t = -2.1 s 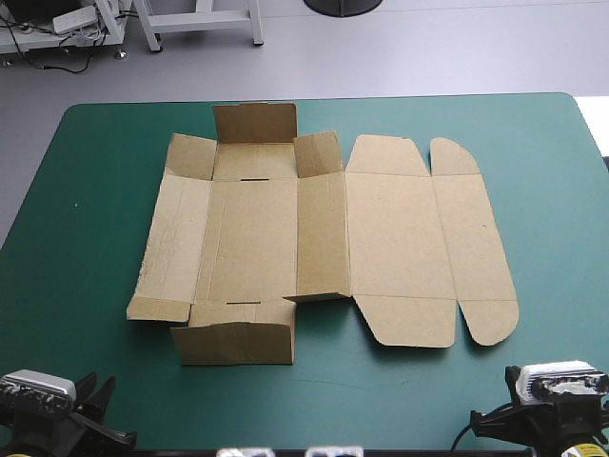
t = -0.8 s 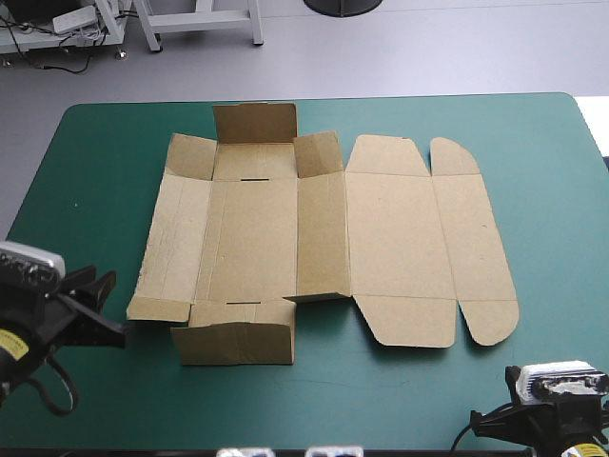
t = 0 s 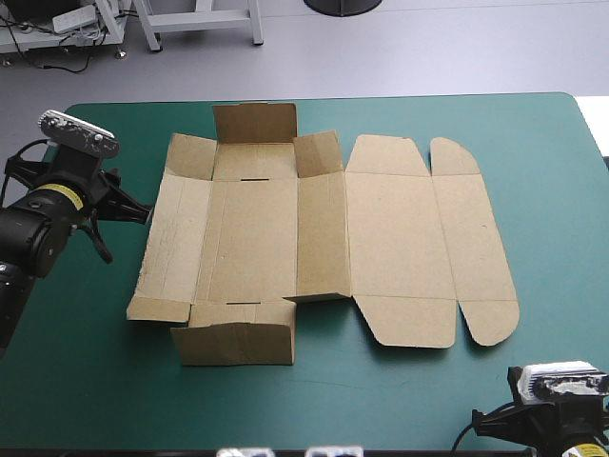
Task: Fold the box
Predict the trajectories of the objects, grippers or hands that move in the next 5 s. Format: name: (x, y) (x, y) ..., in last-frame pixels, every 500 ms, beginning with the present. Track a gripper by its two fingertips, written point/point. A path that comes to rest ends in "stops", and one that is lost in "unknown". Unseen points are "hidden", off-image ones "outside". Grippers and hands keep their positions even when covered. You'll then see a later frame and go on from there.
brown cardboard box: (320, 235) (320, 235) (320, 235) (320, 235) (320, 235) (324, 235) (329, 234) (327, 228) (317, 209) (308, 173) (331, 190)
left gripper: (114, 170)/(118, 179) (87, 179)/(89, 187) (76, 210)/(77, 219) (115, 233)/(110, 242) (154, 256)/(143, 266) (180, 260)/(168, 269) (203, 261)/(192, 268) (200, 247)/(192, 252) (184, 215)/(180, 218) (178, 153)/(175, 158) (198, 143)/(194, 148)
right gripper: (511, 368)/(521, 368) (519, 369)/(528, 369) (521, 369)/(530, 369) (523, 370)/(531, 370) (524, 370)/(533, 370) (524, 370)/(533, 370) (524, 370)/(533, 370) (524, 370)/(533, 370) (524, 370)/(532, 370) (522, 367)/(531, 367) (526, 361)/(534, 361)

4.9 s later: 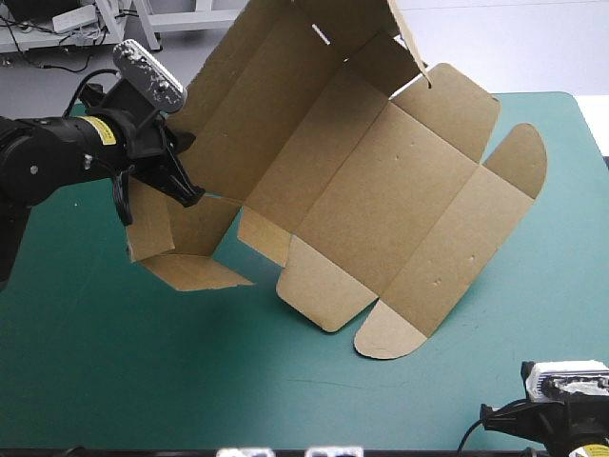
brown cardboard box: (335, 173) (319, 239) (303, 305) (318, 318) (327, 325) (327, 324) (326, 323) (320, 321) stops
left gripper: (194, 137)/(190, 143) (211, 161)/(206, 165) (228, 186)/(222, 188) (262, 197)/(256, 198) (277, 210)/(272, 208) (278, 211)/(274, 208) (279, 212)/(276, 208) (278, 216)/(276, 209) stops
right gripper: (524, 364)/(533, 364) (531, 354)/(539, 354) (537, 344)/(546, 345) (544, 322)/(553, 322) (585, 203)/(593, 204) (526, 200)/(532, 199) (468, 198)/(473, 195) (471, 215)/(474, 212) (459, 255)/(462, 256) (453, 272)/(456, 276) (450, 277)/(453, 282)

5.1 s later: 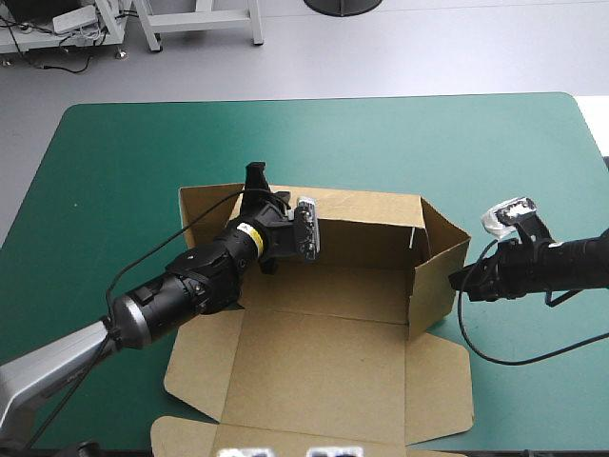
brown cardboard box: (318, 322) (318, 322) (316, 322) (320, 320) (335, 317) (343, 319) (351, 320) (358, 321) (357, 320) (356, 319) (360, 313)
left gripper: (278, 217)/(276, 210) (278, 217)/(276, 210) (278, 217)/(276, 210) (278, 215)/(276, 208) (278, 215)/(276, 207) (294, 232)/(293, 218) (309, 248)/(310, 229) (315, 250)/(317, 226) (281, 199)/(283, 175) (146, 112)/(151, 123) (150, 147)/(151, 155)
right gripper: (449, 278)/(452, 283) (442, 273)/(445, 278) (422, 274)/(425, 280) (399, 254)/(403, 258) (399, 228)/(407, 223) (404, 224)/(412, 219) (409, 220)/(417, 215) (413, 217)/(421, 211) (413, 215)/(421, 209) (414, 215)/(422, 209) (419, 208)/(428, 207)

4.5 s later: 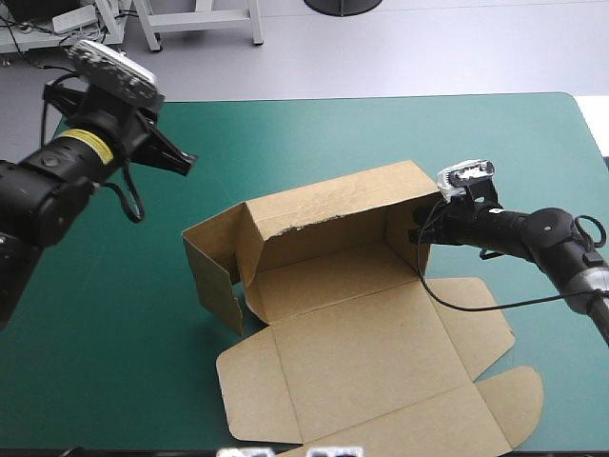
brown cardboard box: (356, 319) (359, 314) (363, 308) (366, 309) (369, 311) (372, 313) (373, 313) (373, 313) (373, 312) (368, 286) (363, 255)
left gripper: (146, 110)/(151, 121) (150, 145)/(151, 153) (153, 179)/(151, 185) (153, 187)/(150, 193) (152, 189)/(150, 195) (151, 191)/(149, 197) (151, 191)/(148, 197) (151, 191)/(148, 197) (151, 191)/(148, 197) (152, 183)/(150, 188) (153, 172)/(151, 178)
right gripper: (414, 215)/(422, 209) (419, 209)/(428, 207) (424, 202)/(434, 205) (420, 190)/(430, 194) (413, 178)/(424, 181) (406, 165)/(418, 168) (418, 167)/(428, 170) (420, 202)/(429, 203) (405, 208)/(419, 205) (403, 177)/(417, 176) (404, 141)/(417, 143)

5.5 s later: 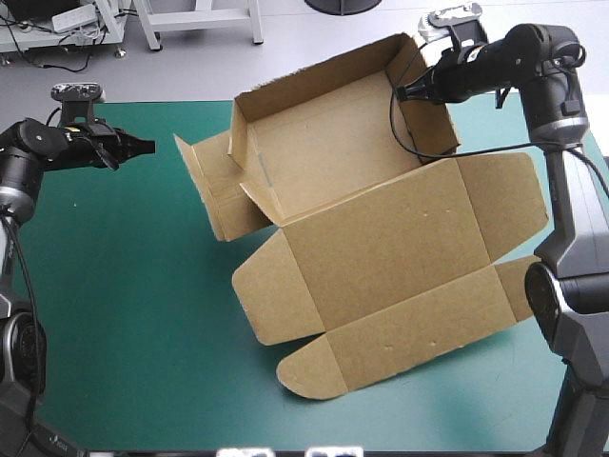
brown cardboard box: (367, 215) (358, 157) (352, 160) (354, 160) (364, 162) (366, 158) (341, 167) (299, 190) (288, 235) (286, 298) (286, 302)
left gripper: (154, 144)/(154, 150) (173, 133)/(173, 140) (201, 121)/(202, 130) (210, 107)/(211, 115) (227, 101)/(228, 111) (233, 108)/(233, 118) (225, 105)/(223, 115) (208, 110)/(202, 118) (212, 158)/(201, 165) (233, 198)/(214, 206) (235, 202)/(215, 211)
right gripper: (404, 93)/(417, 96) (415, 49)/(425, 51) (412, 48)/(422, 49) (412, 48)/(422, 49) (413, 48)/(423, 49) (414, 48)/(425, 50) (394, 54)/(405, 56) (353, 73)/(365, 76) (340, 121)/(353, 125) (350, 192)/(365, 197) (351, 198)/(368, 203)

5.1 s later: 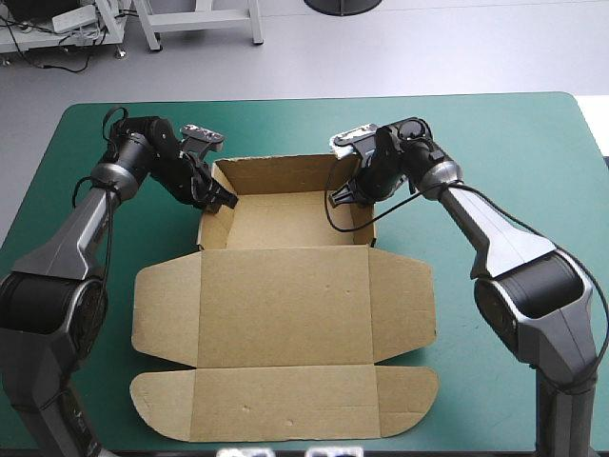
brown cardboard box: (285, 303) (288, 300) (291, 297) (297, 294) (304, 291) (304, 291) (304, 291) (304, 291) (318, 298) (367, 265) (402, 233)
left gripper: (236, 203)/(215, 212) (232, 185)/(215, 194) (227, 167)/(213, 175) (193, 142)/(183, 151) (158, 117)/(153, 128) (92, 165)/(117, 170) (50, 248)/(82, 259) (26, 307)/(60, 317) (23, 312)/(56, 321) (23, 310)/(54, 319) (23, 308)/(53, 317)
right gripper: (351, 200)/(368, 205) (357, 203)/(374, 206) (363, 205)/(380, 206) (363, 184)/(378, 188) (362, 164)/(376, 169) (371, 150)/(386, 156) (380, 145)/(395, 152) (367, 185)/(384, 188) (363, 193)/(379, 195) (406, 153)/(420, 156) (443, 119)/(457, 123)

